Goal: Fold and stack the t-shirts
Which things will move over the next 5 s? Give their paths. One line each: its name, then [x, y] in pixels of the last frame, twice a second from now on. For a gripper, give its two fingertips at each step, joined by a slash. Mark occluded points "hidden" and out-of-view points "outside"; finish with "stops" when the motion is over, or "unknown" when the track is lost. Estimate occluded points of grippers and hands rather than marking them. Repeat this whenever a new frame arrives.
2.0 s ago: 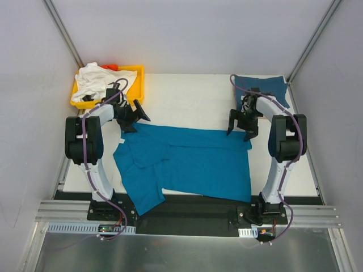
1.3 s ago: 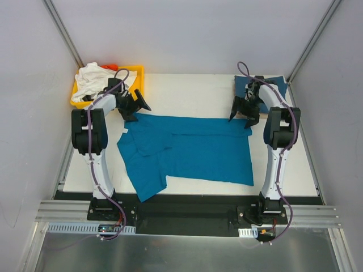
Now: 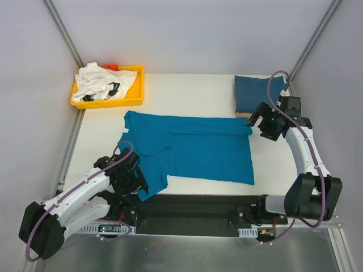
teal t-shirt: [181, 150] [181, 150] [182, 150] [183, 149] [183, 149] [183, 149] [183, 148] [183, 148] [184, 145] [184, 141] [187, 144]
robot's left gripper: [132, 201]/[147, 193] [139, 195]/[148, 190] [145, 193]/[146, 192] [149, 188]/[150, 188] [149, 185]/[150, 185] [149, 184]/[150, 184] [150, 182]/[151, 181] [151, 180]/[151, 180] [150, 169]/[151, 169] [151, 149]/[151, 148] [148, 154]/[148, 154]
robot's right gripper: [245, 124]/[260, 134] [243, 125]/[258, 135] [242, 126]/[257, 136] [246, 160]/[262, 173] [245, 178]/[254, 188] [249, 183]/[251, 186] [248, 178]/[252, 182] [251, 179]/[251, 179] [250, 158]/[250, 158] [249, 145]/[249, 145] [252, 164]/[252, 164]

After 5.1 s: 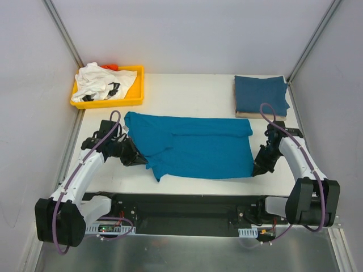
teal t-shirt: [188, 146] [186, 143] [185, 139] [184, 136] [185, 136] [185, 135] [185, 135] [185, 135] [184, 135] stops
robot's left gripper: [147, 161]/[147, 161] [147, 156]/[148, 155] [149, 135]/[149, 135] [149, 127]/[150, 126] [147, 118]/[148, 118] [148, 118]/[153, 114] [141, 128]/[155, 117] [143, 138]/[156, 126] [140, 141]/[152, 129] [139, 143]/[151, 131] [147, 127]/[162, 118]
robot's right gripper: [253, 175]/[253, 175] [254, 163]/[254, 163] [252, 146]/[252, 146] [251, 135]/[251, 135] [251, 140]/[251, 140] [251, 137]/[255, 139] [243, 129]/[261, 137] [225, 139]/[242, 145] [225, 122]/[240, 130] [221, 131]/[237, 136] [214, 135]/[231, 137]

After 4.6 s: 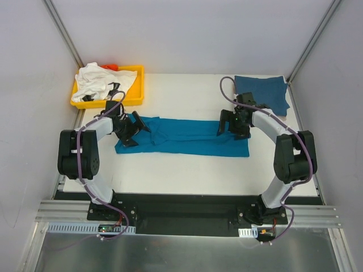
robot's left gripper: [138, 143]/[150, 131] [153, 117]/[169, 109] [149, 114]/[165, 113] [143, 116]/[159, 117] [136, 124]/[152, 126] [136, 120]/[151, 120] [156, 119]/[162, 119] [156, 123]/[160, 123] [153, 123]/[157, 123] [151, 123]/[155, 123] [150, 123]/[153, 123]
robot's right gripper: [218, 135]/[234, 139] [216, 135]/[233, 137] [222, 139]/[240, 140] [224, 140]/[242, 141] [226, 141]/[244, 142] [226, 141]/[244, 142] [226, 140]/[245, 142] [227, 141]/[245, 142] [227, 142]/[245, 144] [224, 143]/[242, 144] [221, 140]/[239, 141]

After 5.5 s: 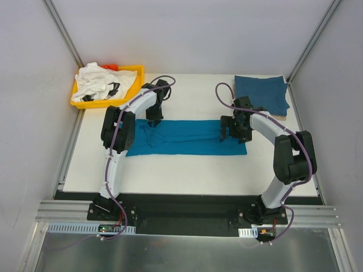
robot's left gripper: [151, 126]/[154, 126] [152, 126]/[152, 126] [146, 126]/[147, 126] [140, 129]/[141, 129] [126, 126]/[141, 122] [149, 124]/[167, 119] [142, 127]/[159, 121] [133, 128]/[150, 122] [130, 126]/[147, 119] [140, 136]/[156, 127] [146, 139]/[161, 130]
robot's right gripper: [221, 141]/[239, 142] [222, 141]/[239, 142] [222, 141]/[239, 143] [222, 141]/[239, 143] [223, 141]/[241, 142] [223, 140]/[241, 141] [224, 142]/[242, 143] [224, 142]/[242, 143] [224, 139]/[242, 140] [195, 144]/[210, 143] [193, 135]/[209, 135]

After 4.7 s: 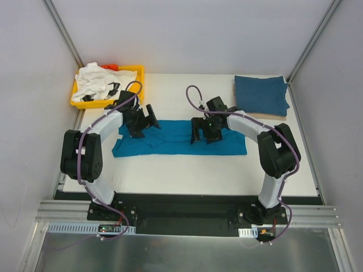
teal t-shirt: [180, 137] [181, 136] [183, 134] [191, 133] [199, 134] stops
robot's left gripper: [145, 136]/[160, 127] [146, 139]/[161, 130] [146, 137]/[161, 128] [151, 128]/[165, 119] [183, 102]/[193, 93] [193, 94]/[199, 83] [192, 87]/[199, 77] [177, 160]/[189, 154] [174, 183]/[186, 181] [184, 182]/[184, 182] [183, 182]/[184, 182]
robot's right gripper: [192, 143]/[207, 143] [196, 132]/[211, 133] [202, 128]/[218, 128] [213, 128]/[229, 131] [198, 173]/[213, 172] [202, 159]/[219, 154] [208, 139]/[226, 138] [213, 162]/[230, 163] [218, 177]/[235, 178] [219, 186]/[231, 187] [221, 185]/[221, 185]

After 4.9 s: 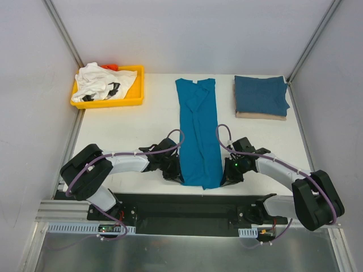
teal t-shirt: [200, 134] [200, 136] [199, 128] [199, 118] [199, 114] stops
robot's left gripper: [183, 182]/[184, 182] [181, 184]/[181, 184] [188, 171]/[188, 171] [188, 130]/[188, 130] [186, 112]/[187, 112] [186, 112]/[187, 112] [176, 118]/[190, 113] [165, 120]/[181, 115] [153, 136]/[170, 132] [169, 142]/[182, 137] [179, 143]/[184, 140]
robot's right gripper: [221, 185]/[221, 185] [223, 189]/[223, 189] [221, 171]/[221, 171] [218, 128]/[218, 128] [217, 113]/[217, 113] [216, 112]/[216, 112] [209, 111]/[219, 115] [218, 123]/[237, 125] [232, 139]/[251, 143] [229, 143]/[248, 147] [228, 146]/[246, 150]

